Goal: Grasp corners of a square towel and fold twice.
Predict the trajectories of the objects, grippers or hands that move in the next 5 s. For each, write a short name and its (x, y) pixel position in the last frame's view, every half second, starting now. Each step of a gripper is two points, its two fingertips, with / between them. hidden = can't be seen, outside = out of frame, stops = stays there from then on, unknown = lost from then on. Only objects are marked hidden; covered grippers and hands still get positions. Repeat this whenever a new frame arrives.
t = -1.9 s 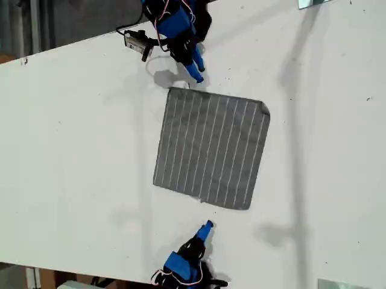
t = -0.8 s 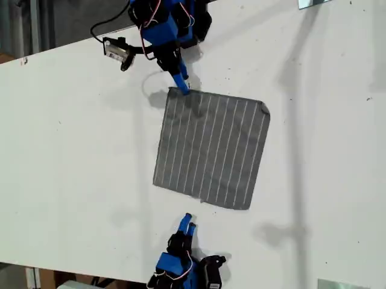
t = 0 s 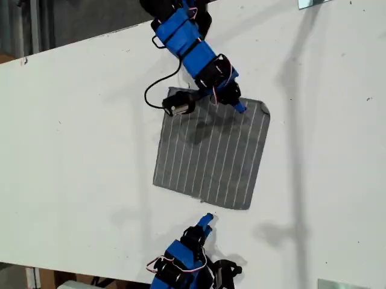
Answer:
gray striped towel: (210, 148) (210, 148) (210, 148) (210, 148) (209, 148) (209, 148) (207, 148) (205, 147) (194, 145) (184, 141) (180, 140)
robot's left gripper: (211, 224)/(212, 217) (218, 224)/(220, 217) (220, 224)/(221, 217) (221, 225)/(222, 218) (224, 221)/(227, 214) (242, 211)/(246, 204) (242, 205)/(243, 203) (239, 201)/(239, 201) (197, 186)/(197, 186) (167, 183)/(167, 182) (157, 183)/(157, 183)
robot's right gripper: (232, 88)/(224, 70) (253, 93)/(245, 77) (260, 100)/(252, 86) (261, 112)/(259, 107) (254, 113)/(254, 112) (254, 112)/(254, 112) (254, 112)/(254, 111) (245, 108)/(244, 107) (210, 103)/(210, 102) (182, 91)/(182, 90) (172, 90)/(172, 89)

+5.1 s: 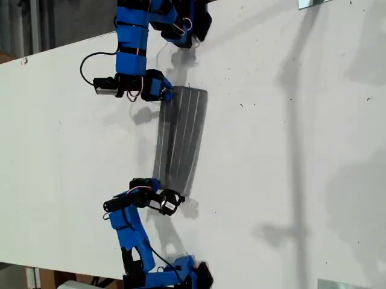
gray striped towel: (179, 140) (178, 139) (183, 139) (183, 140) (183, 140) (182, 139) (182, 139) (182, 139) (182, 140) (182, 141) (182, 147)
robot's left gripper: (156, 183)/(156, 183) (152, 184)/(152, 184) (165, 183)/(165, 182) (177, 188)/(177, 188) (169, 190)/(172, 181) (157, 199)/(160, 189) (157, 198)/(160, 189) (157, 196)/(160, 187) (160, 195)/(163, 185) (160, 195)/(163, 185) (165, 216)/(166, 200)
robot's right gripper: (170, 90)/(170, 89) (172, 89)/(172, 89) (186, 91)/(186, 90) (189, 91)/(188, 88) (182, 87)/(177, 73) (173, 81)/(169, 66) (171, 89)/(165, 74) (176, 79)/(171, 64) (183, 81)/(180, 64) (185, 91)/(185, 82) (190, 95)/(190, 82)

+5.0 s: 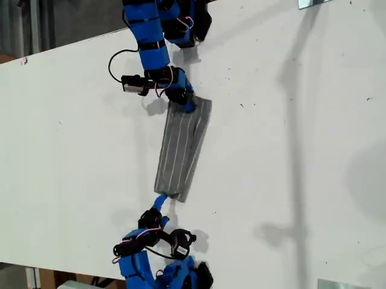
gray striped towel: (182, 147) (182, 147) (183, 135) (183, 122) (183, 119) (183, 118) (183, 117) stops
robot's left gripper: (165, 216)/(166, 200) (174, 228)/(171, 214) (176, 229)/(172, 218) (177, 230)/(174, 218) (178, 230)/(174, 219) (177, 229)/(173, 218) (180, 228)/(177, 218) (181, 228)/(178, 218) (174, 216)/(175, 207) (168, 190)/(170, 181) (167, 173)/(170, 163)
robot's right gripper: (190, 95)/(190, 82) (190, 96)/(191, 86) (196, 88)/(196, 88) (181, 71)/(181, 70) (166, 75)/(167, 74) (181, 71)/(181, 71) (183, 70)/(190, 56) (174, 66)/(182, 50) (171, 74)/(177, 58) (172, 70)/(178, 54) (173, 67)/(179, 51)

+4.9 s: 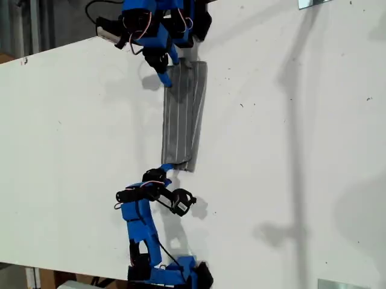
gray striped towel: (183, 115) (183, 115) (183, 115) (182, 119) (181, 126) (178, 144) (178, 148) stops
robot's left gripper: (167, 174)/(170, 164) (172, 169)/(175, 159) (180, 166)/(184, 156) (181, 169)/(181, 168) (180, 178)/(180, 177) (171, 194)/(171, 193) (170, 195)/(171, 185) (162, 197)/(164, 185) (161, 207)/(161, 194) (161, 209)/(160, 197) (161, 210)/(160, 200)
robot's right gripper: (173, 67)/(179, 51) (175, 67)/(180, 51) (176, 69)/(181, 52) (177, 70)/(182, 54) (178, 69)/(183, 54) (179, 70)/(183, 55) (180, 71)/(185, 54) (180, 72)/(185, 55) (179, 87)/(182, 70) (180, 101)/(183, 85) (179, 96)/(183, 79)

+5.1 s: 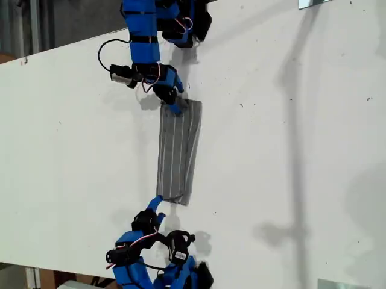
gray striped towel: (179, 151) (179, 151) (179, 153) (180, 153) (183, 139) (183, 125) (182, 130) (180, 135) (181, 141) stops
robot's left gripper: (161, 210)/(160, 199) (161, 210)/(160, 199) (162, 214)/(161, 203) (170, 230)/(168, 221) (173, 231)/(169, 223) (179, 230)/(175, 222) (181, 227)/(176, 219) (181, 226)/(176, 218) (183, 226)/(178, 218) stops
robot's right gripper: (179, 94)/(183, 77) (182, 96)/(186, 80) (188, 107)/(191, 96) (190, 110)/(191, 107) (187, 94)/(187, 93) (179, 81)/(179, 81) (166, 85)/(167, 85) (161, 126)/(161, 126) (170, 146)/(170, 145) (168, 150)/(166, 138) (146, 126)/(147, 114)

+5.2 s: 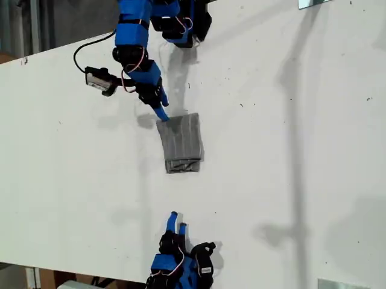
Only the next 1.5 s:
robot's left gripper: (185, 225)/(180, 217) (177, 224)/(172, 217) stops
robot's right gripper: (162, 110)/(163, 99) (179, 87)/(183, 79) (185, 78)/(190, 68) (182, 79)/(188, 68)

